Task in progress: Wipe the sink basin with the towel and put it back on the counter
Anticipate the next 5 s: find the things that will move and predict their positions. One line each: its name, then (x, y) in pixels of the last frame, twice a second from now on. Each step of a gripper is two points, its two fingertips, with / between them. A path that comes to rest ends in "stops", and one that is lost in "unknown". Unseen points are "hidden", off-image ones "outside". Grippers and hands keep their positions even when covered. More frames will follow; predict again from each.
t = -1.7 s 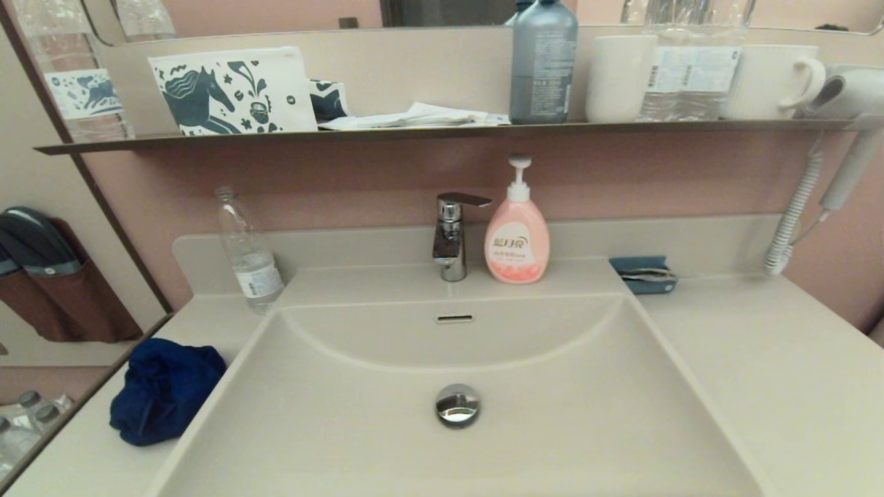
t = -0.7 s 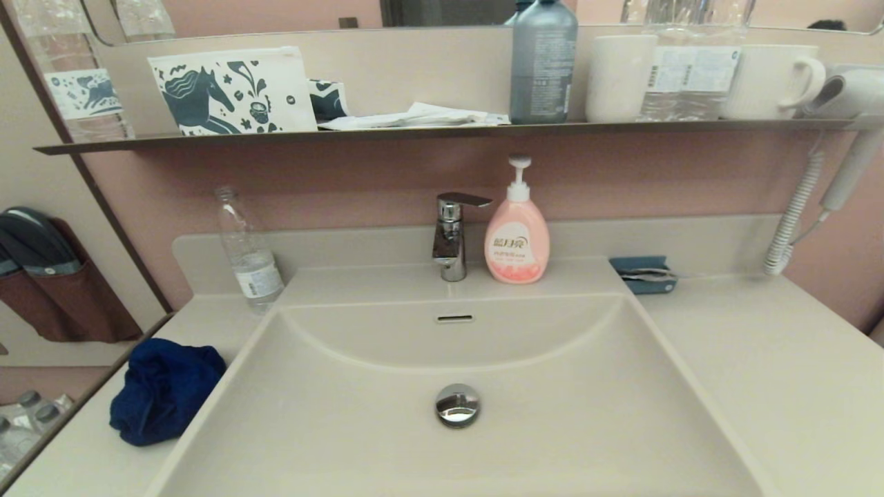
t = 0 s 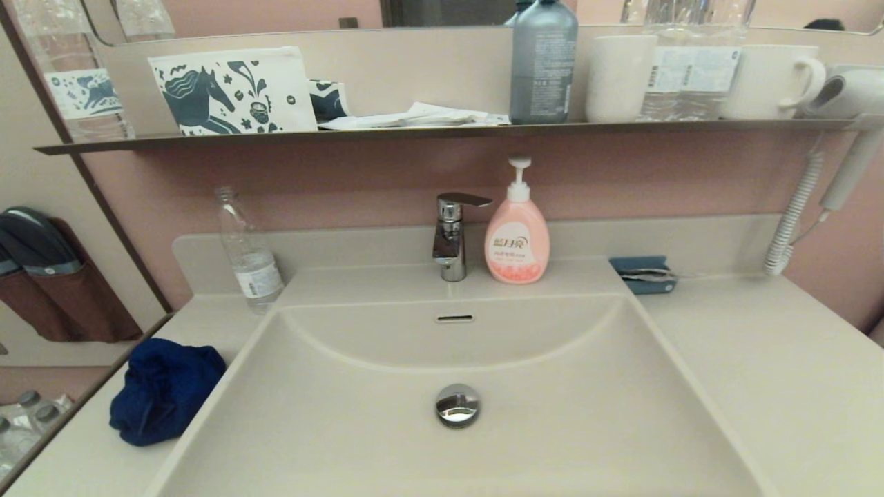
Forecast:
robot's right gripper: outside (870, 306)/(872, 305) (677, 273)/(678, 273) (535, 238)/(536, 238) (483, 219)/(484, 218) (469, 203)/(470, 203) (466, 177)/(467, 177) (465, 171)/(466, 171) (480, 182)/(481, 181) (476, 144)/(477, 144) (458, 157)/(459, 156)

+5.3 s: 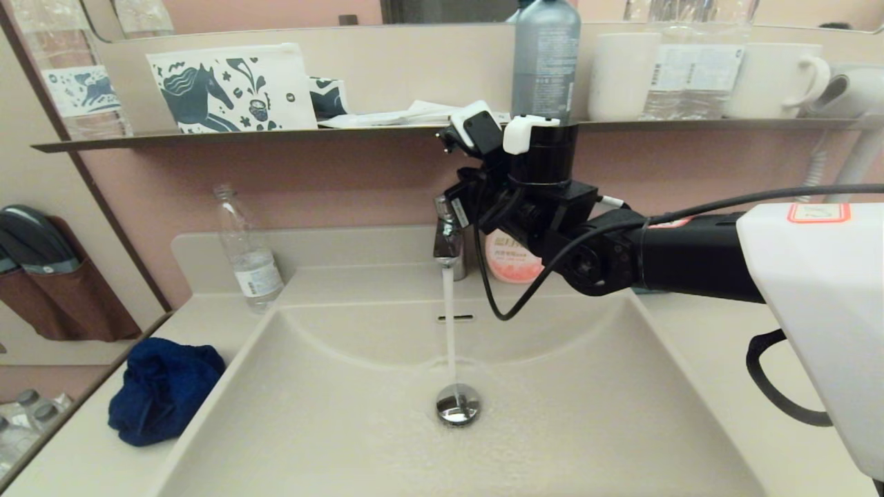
robot's right gripper: (459, 166)/(460, 165) (471, 172)/(472, 171) (481, 189)/(482, 188) (508, 187)/(509, 187) (696, 200)/(697, 200) outside outside outside outside outside outside

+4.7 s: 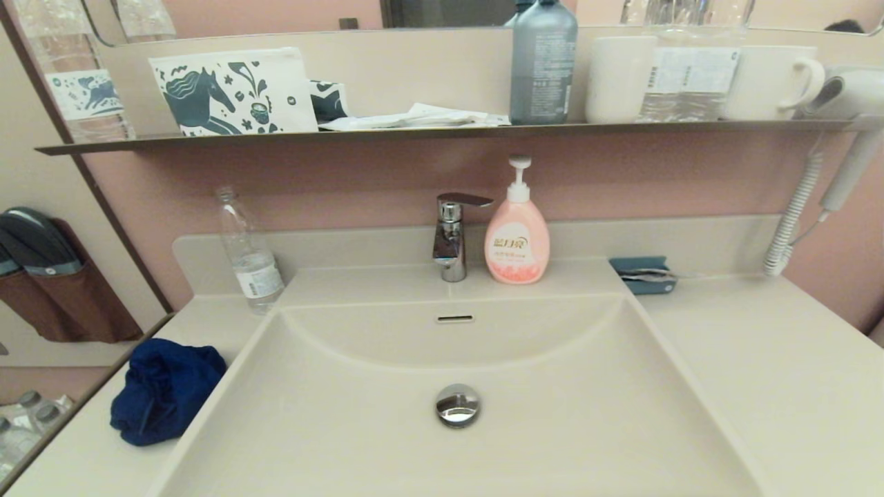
robot's left gripper: outside outside outside outside outside outside outside outside (61, 422)/(63, 422) (90, 390)/(92, 390) (106, 395)/(107, 395)

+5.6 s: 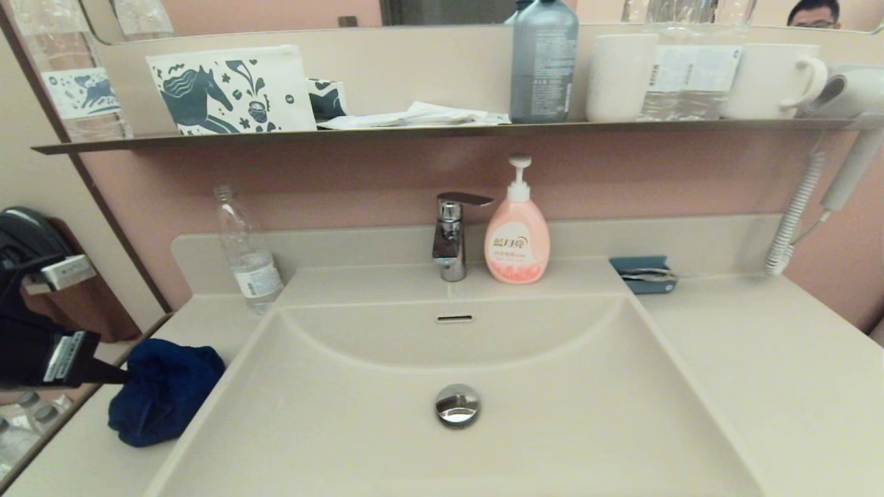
blue towel: (166, 391) (166, 391) (166, 391) (166, 391) (166, 391) (167, 391) (166, 388) (157, 366) (179, 346) (225, 350) (346, 373)
robot's left gripper: (121, 382)/(122, 382) (92, 373)/(133, 371) (78, 382)/(138, 382) (108, 379)/(167, 377) (132, 371)/(189, 370) (156, 374)/(195, 374) (171, 374)/(178, 373) (142, 349)/(150, 348) (166, 317)/(176, 313) (212, 320)/(224, 317) (331, 326)/(343, 324)

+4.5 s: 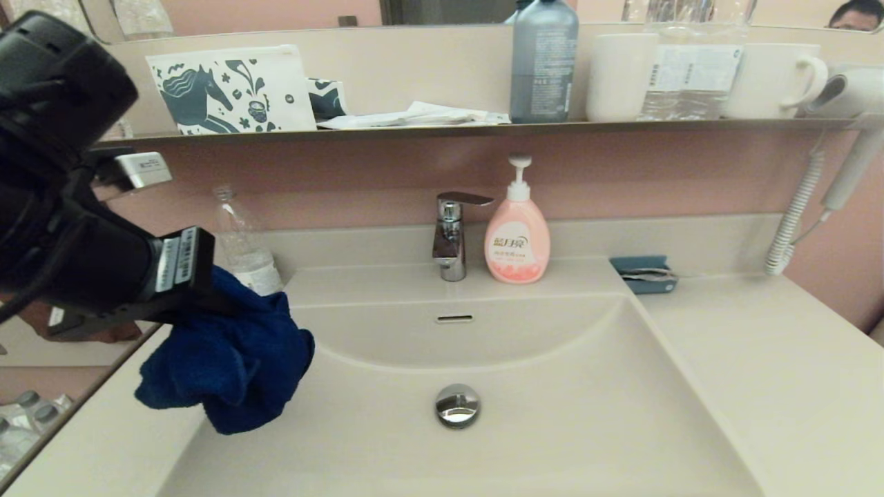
blue towel: (228, 351) (355, 375) (471, 402) (550, 435) (583, 454) hidden hidden (434, 489) (412, 479) (372, 461) (338, 445)
robot's left gripper: (217, 320)/(230, 317) (341, 327)/(353, 325) (467, 355)/(477, 354) (542, 381)/(553, 379) (576, 419)/(586, 418) (544, 471)/(553, 472) (496, 494)/(506, 495) (432, 483)/(440, 484) (375, 476)/(384, 477) (317, 463)/(326, 465) (305, 427)/(314, 428)

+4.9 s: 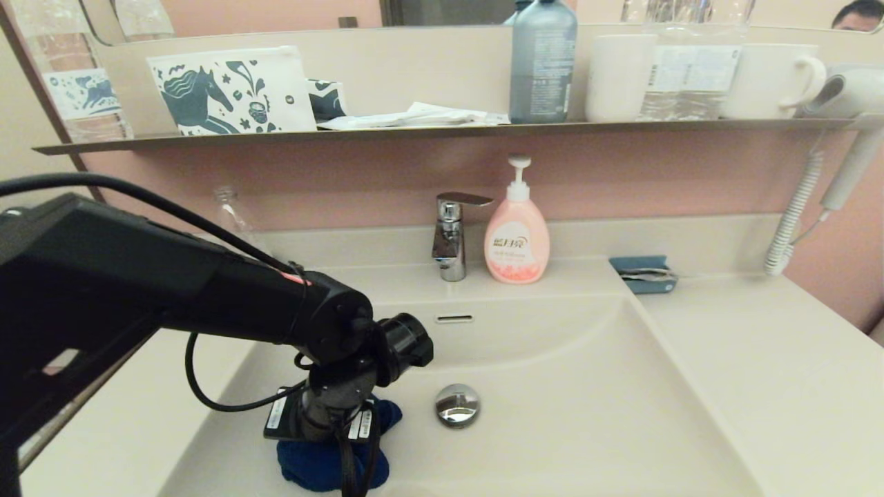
blue towel: (337, 446) (342, 437) (346, 428) (360, 402) (382, 392) (415, 390) (440, 393) (477, 405) (519, 420) (526, 452) (477, 476)
robot's left gripper: (304, 432)/(313, 433) (314, 400)/(323, 400) (325, 392)/(334, 392) (345, 372)/(353, 371) (375, 364)/(382, 363) (414, 364)/(421, 363) (441, 380)/(448, 380) (486, 386)/(493, 386) (530, 381)/(538, 382) (529, 414)/(537, 415) (479, 469)/(488, 471)

